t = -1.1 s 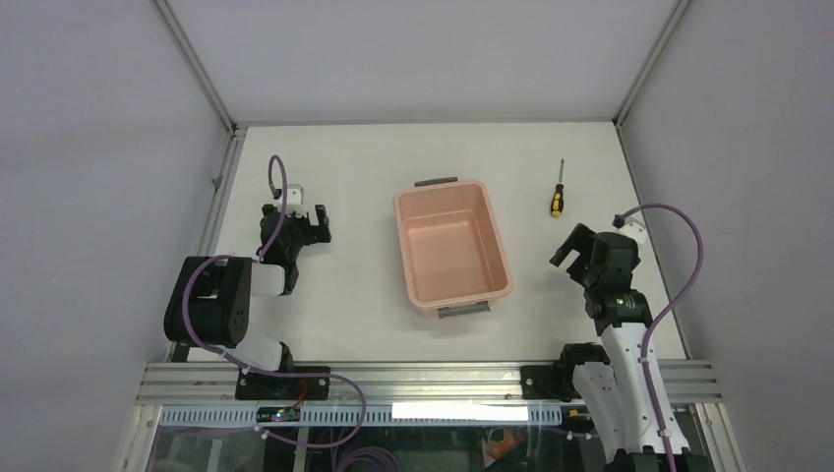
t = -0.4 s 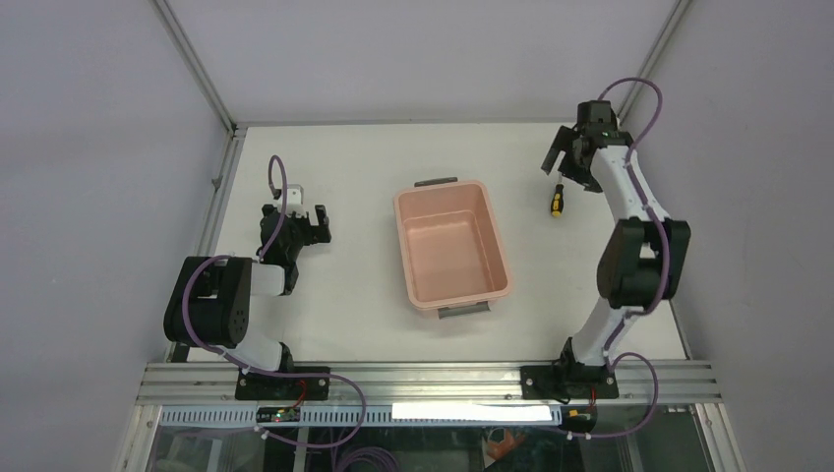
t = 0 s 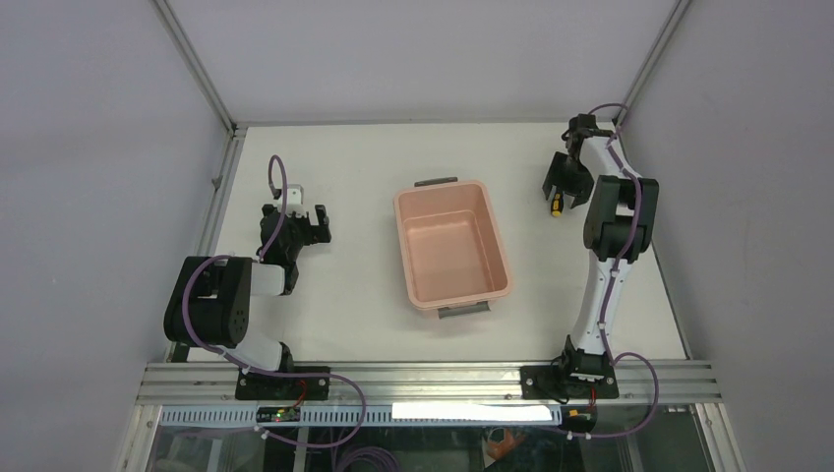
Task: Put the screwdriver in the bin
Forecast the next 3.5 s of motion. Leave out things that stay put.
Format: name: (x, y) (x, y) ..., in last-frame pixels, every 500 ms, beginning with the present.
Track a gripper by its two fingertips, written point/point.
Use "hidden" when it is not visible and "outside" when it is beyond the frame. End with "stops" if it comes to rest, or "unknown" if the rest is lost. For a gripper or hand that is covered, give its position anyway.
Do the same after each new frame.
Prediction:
screwdriver with yellow and black handle: (558, 190) (551, 179) (539, 164) (467, 181) (454, 238) (451, 262) stops
right gripper: (546, 197)/(572, 206) (544, 189)/(555, 192) (531, 177)/(543, 181) (464, 200)/(477, 200) (451, 253)/(464, 252) (444, 267)/(460, 265) (457, 230)/(481, 230) (525, 177)/(549, 183)

